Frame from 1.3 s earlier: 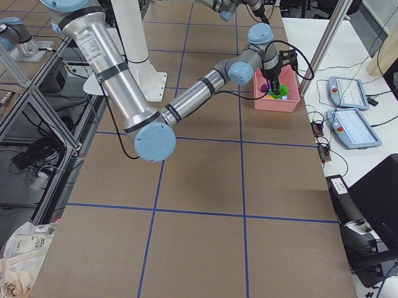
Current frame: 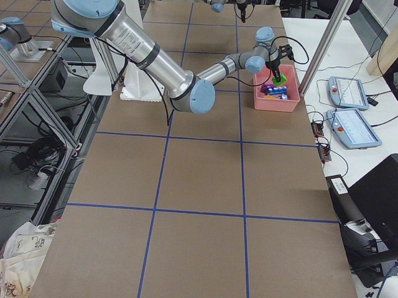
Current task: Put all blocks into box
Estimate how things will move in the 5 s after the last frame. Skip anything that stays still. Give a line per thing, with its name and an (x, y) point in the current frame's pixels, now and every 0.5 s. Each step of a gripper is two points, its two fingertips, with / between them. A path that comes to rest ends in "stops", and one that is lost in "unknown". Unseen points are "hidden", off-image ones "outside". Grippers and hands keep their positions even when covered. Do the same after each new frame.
green block: (279, 79) (280, 84) (281, 90) (282, 94) hidden hidden (281, 96) stops
robot's left gripper: (243, 16)/(243, 25) (230, 8)/(229, 16) (222, 6)/(220, 13) outside/(220, 6) outside outside stops
robot's right gripper: (277, 78)/(279, 82) (276, 79)/(278, 83) (279, 74)/(283, 86) (281, 96)/(286, 111) (268, 132)/(275, 149) (248, 164)/(255, 183) (237, 173)/(243, 192) (223, 178)/(227, 199) (216, 181)/(218, 203) (213, 186)/(215, 209) (218, 190)/(220, 212)

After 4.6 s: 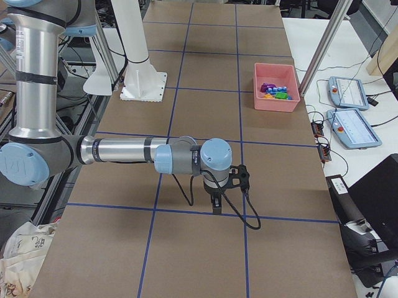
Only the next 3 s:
robot's right gripper: (214, 187)/(216, 209) (219, 190)/(220, 212) (219, 185)/(220, 208) (219, 181)/(220, 203) stops

